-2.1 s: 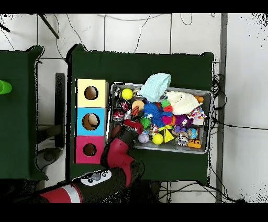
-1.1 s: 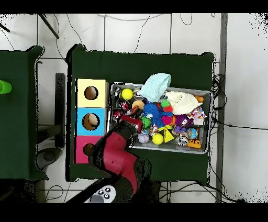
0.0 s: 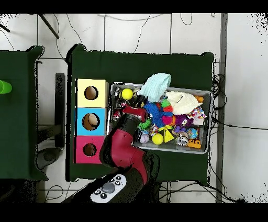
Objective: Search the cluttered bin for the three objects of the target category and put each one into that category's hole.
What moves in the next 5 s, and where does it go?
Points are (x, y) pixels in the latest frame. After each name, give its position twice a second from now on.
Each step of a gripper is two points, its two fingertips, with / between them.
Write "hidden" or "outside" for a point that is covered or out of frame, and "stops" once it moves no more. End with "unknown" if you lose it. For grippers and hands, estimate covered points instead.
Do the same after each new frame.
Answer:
gripper: (145, 96)/(145, 96) (143, 107)/(150, 108) (142, 110)/(149, 111) (138, 107)/(145, 109) (142, 109)/(149, 111) (147, 112)/(153, 114) (145, 106)/(151, 109) (138, 100)/(145, 103) (139, 101)/(146, 103) (137, 107)/(144, 109) (125, 115)/(132, 117)

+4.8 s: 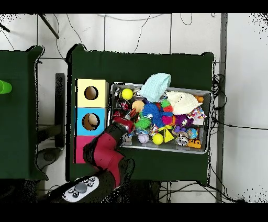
orange striped tiger toy: (135, 111) (136, 111) (136, 111) (136, 111) (136, 111) (137, 112) (138, 112) (138, 111) (137, 109) (136, 105) (137, 103)
gripper: (132, 110)/(138, 113) (126, 117)/(133, 118) (136, 116)/(144, 118) (135, 118)/(143, 120) (135, 118)/(142, 120) (140, 118)/(147, 120) (143, 118)/(150, 121) (143, 117)/(150, 120) (141, 115)/(147, 119) (138, 109)/(144, 112) (140, 106)/(147, 109)

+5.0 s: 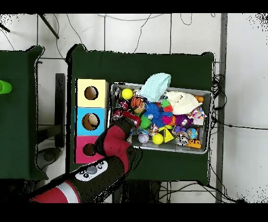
orange striped tiger toy: (137, 103) (138, 102) (137, 102) (135, 98) (132, 97) (131, 96) (131, 96) (131, 97) (132, 98) stops
gripper: (140, 106)/(146, 109) (142, 106)/(149, 108) (140, 106)/(147, 108) (138, 103)/(145, 105) (135, 94)/(142, 97) (134, 89)/(141, 92) (135, 88)/(143, 90) (136, 91)/(143, 93) (124, 92)/(131, 94) (121, 88)/(129, 90) (130, 86)/(137, 88)

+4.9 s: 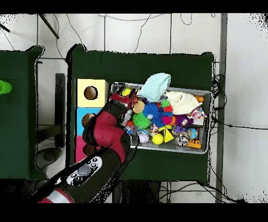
gripper: (129, 86)/(136, 88) (131, 85)/(139, 86) (130, 86)/(138, 88) (129, 85)/(137, 86) (129, 85)/(136, 86) (133, 87)/(140, 88) (135, 91)/(142, 92) (132, 92)/(139, 93) (130, 93)/(138, 94) (132, 94)/(136, 94) (134, 94)/(134, 94)

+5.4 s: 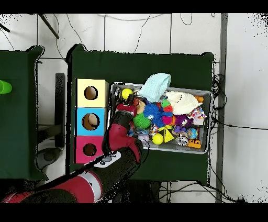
gripper: (134, 94)/(134, 94) (135, 95)/(135, 95) (143, 93)/(143, 93) (133, 89)/(133, 89) (133, 93)/(133, 93) (131, 96)/(139, 97) (131, 97)/(138, 98) (131, 98)/(139, 98) (131, 97)/(139, 98) stops

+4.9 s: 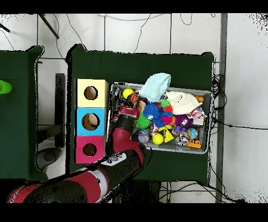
gripper: (133, 96)/(140, 97) (134, 96)/(140, 96) (137, 95)/(137, 95) (137, 95)/(137, 95) (138, 97)/(138, 97) (140, 92)/(140, 92) (139, 92)/(139, 92) (135, 95)/(141, 96) (135, 97)/(142, 97) (137, 99)/(144, 99) (137, 100)/(144, 100)

